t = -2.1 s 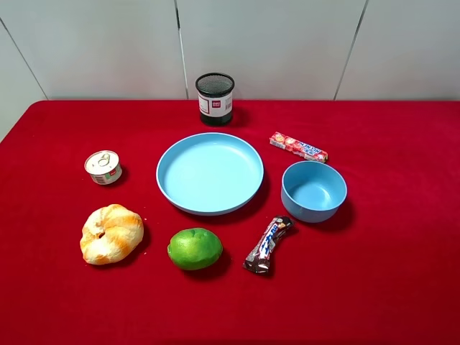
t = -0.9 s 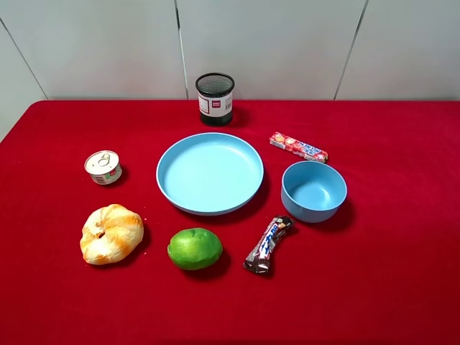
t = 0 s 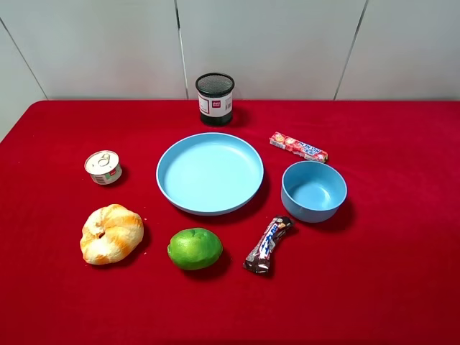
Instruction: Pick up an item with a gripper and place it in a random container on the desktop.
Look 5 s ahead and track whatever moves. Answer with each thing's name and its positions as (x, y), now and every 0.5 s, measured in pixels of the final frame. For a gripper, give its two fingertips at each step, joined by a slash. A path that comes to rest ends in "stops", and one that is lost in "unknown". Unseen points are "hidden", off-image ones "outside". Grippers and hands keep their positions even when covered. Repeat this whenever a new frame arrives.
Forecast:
black robot gripper: outside outside outside outside outside outside (7, 138)/(42, 147) (30, 143)/(68, 154) (53, 148)/(95, 161) (72, 153)/(116, 166) (80, 158)/(123, 170)

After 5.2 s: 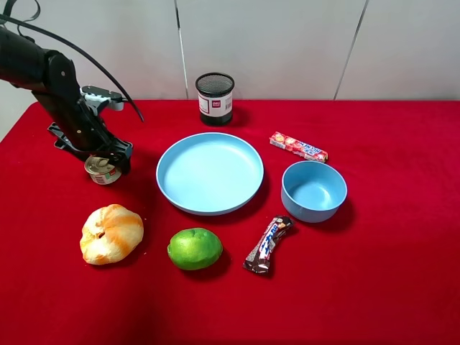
small pull-tab tin can: (103, 167) (103, 167) (103, 167) (103, 167) (103, 169) (109, 161) (125, 147) (151, 134) (185, 136) (201, 149) (210, 162)
black robot gripper: (84, 160)/(126, 172) (87, 161)/(129, 174) (90, 162)/(126, 173) (91, 162)/(124, 172) (91, 163)/(124, 174) (96, 155)/(130, 167) (112, 141)/(146, 154) (140, 127)/(173, 143) (175, 129)/(207, 146) (191, 141)/(221, 160) (201, 154)/(229, 173)

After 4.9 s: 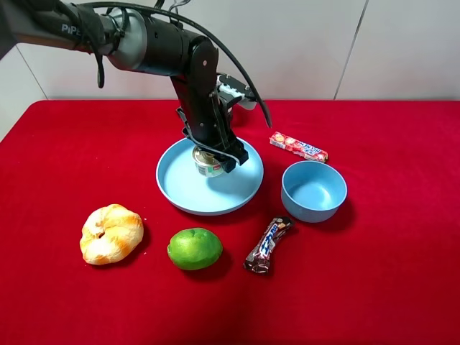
small pull-tab tin can: (210, 160) (211, 169) stops
black robot gripper: (201, 152)/(229, 171) (201, 160)/(229, 180) (201, 160)/(231, 182) (201, 160)/(233, 184) (200, 159)/(235, 186) (200, 158)/(236, 187) (199, 137)/(237, 167) (159, 132)/(201, 168) (100, 141)/(149, 184) (41, 150)/(96, 200) outside

